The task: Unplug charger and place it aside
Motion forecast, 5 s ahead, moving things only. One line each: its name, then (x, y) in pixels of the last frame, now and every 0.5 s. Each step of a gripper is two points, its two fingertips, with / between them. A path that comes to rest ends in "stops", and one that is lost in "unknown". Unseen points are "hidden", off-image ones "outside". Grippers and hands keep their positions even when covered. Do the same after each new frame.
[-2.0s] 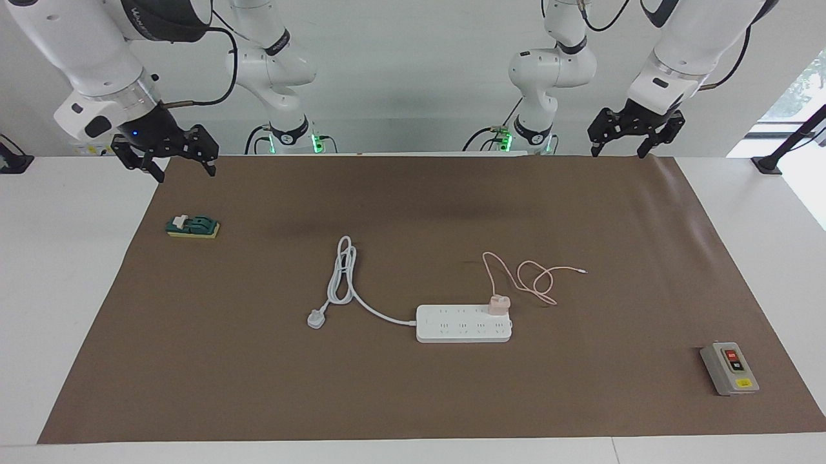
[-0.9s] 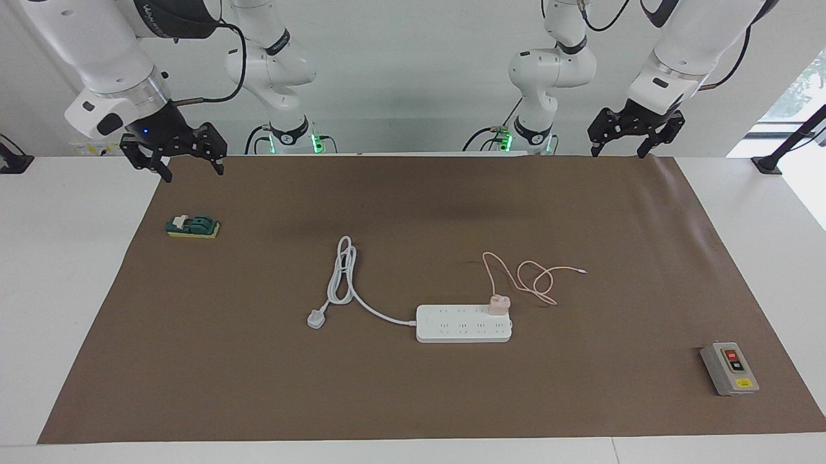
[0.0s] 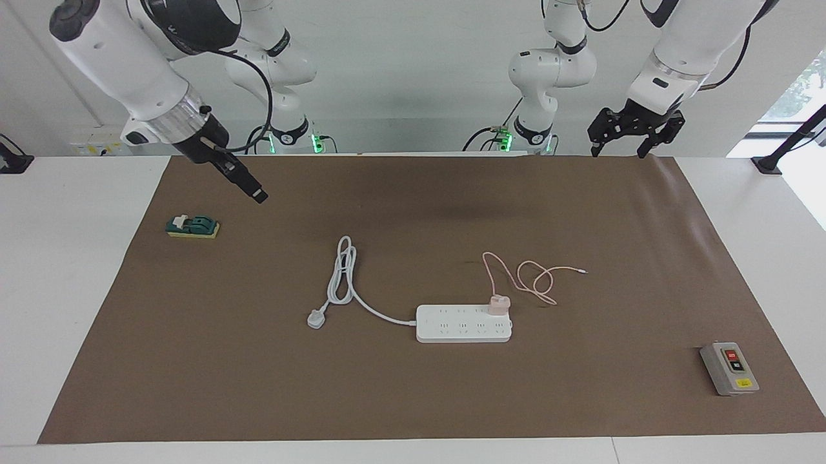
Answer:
robot's left gripper: (597, 153)/(640, 154) (598, 151)/(640, 152) (595, 154)/(635, 148) (566, 188)/(597, 170) (546, 254)/(557, 224) (541, 299)/(539, 262) (526, 324)/(519, 286) (520, 328)/(513, 292) (507, 319)/(502, 284) (499, 314)/(495, 280) (499, 315)/(495, 282)
robot's right gripper: (242, 178)/(264, 199) (294, 200)/(300, 233) (321, 228)/(327, 264) (354, 261)/(355, 299) (380, 265)/(381, 303) (396, 260)/(400, 296) (402, 263)/(410, 297) (409, 285)/(417, 318) (414, 294)/(420, 327) (423, 301)/(429, 333) (422, 304)/(429, 336)

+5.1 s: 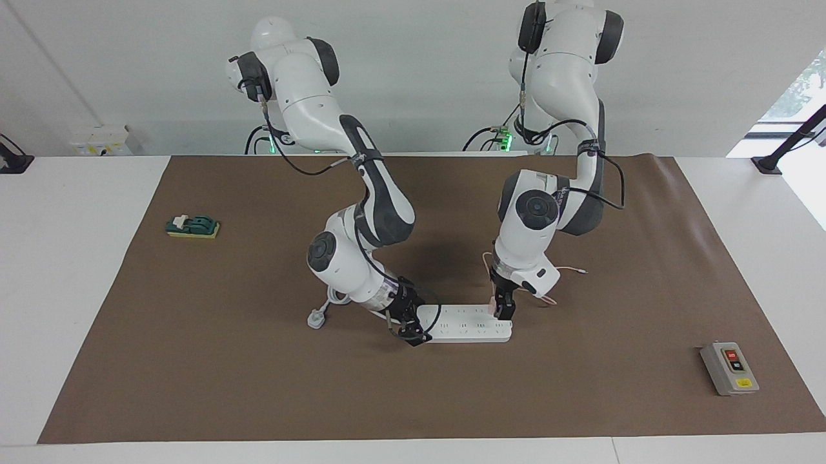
pink charger with cable: (499, 304) (499, 304) (499, 304) (499, 304) (499, 304) (501, 302) (511, 288) (537, 268) (560, 260) (589, 252) (611, 248)
robot's left gripper: (500, 315)/(495, 282) (500, 315)/(496, 282) (499, 315)/(495, 282) (499, 315)/(495, 283) (500, 312)/(498, 300) (500, 311)/(499, 299) (512, 294)/(512, 282) (533, 271)/(538, 261) (548, 262)/(558, 255) (585, 250)/(598, 248) (604, 247)/(616, 247)
robot's right gripper: (422, 306)/(428, 338) (422, 307)/(427, 340) (422, 308)/(428, 338) (422, 308)/(428, 338) (422, 307)/(428, 338) (422, 308)/(427, 338) (422, 307)/(427, 338) (422, 307)/(428, 338) (428, 304)/(435, 337) (417, 288)/(425, 321) (390, 264)/(398, 295)

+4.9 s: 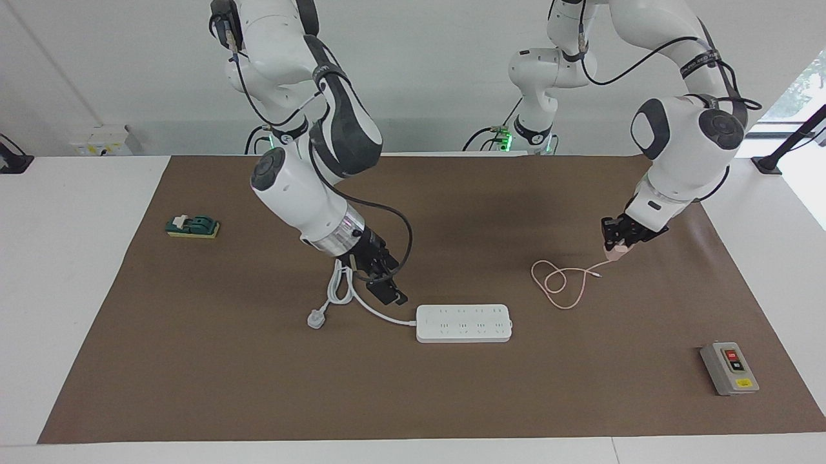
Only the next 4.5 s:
pink charger with cable: (617, 250) (588, 240) (576, 236) (586, 235) stops
robot's left gripper: (610, 247)/(622, 247) (580, 236)/(592, 237) (570, 234)/(581, 234) (584, 229)/(609, 231) (612, 224)/(646, 225) (622, 195)/(658, 193) (614, 161)/(654, 157) stops
robot's right gripper: (396, 269)/(404, 301) (365, 252)/(383, 277) (307, 238)/(340, 249) (255, 222)/(298, 220) (200, 203)/(248, 193) (186, 178)/(236, 168) (176, 168)/(225, 156) (176, 178)/(224, 166) (170, 179)/(218, 167) (157, 179)/(206, 167)

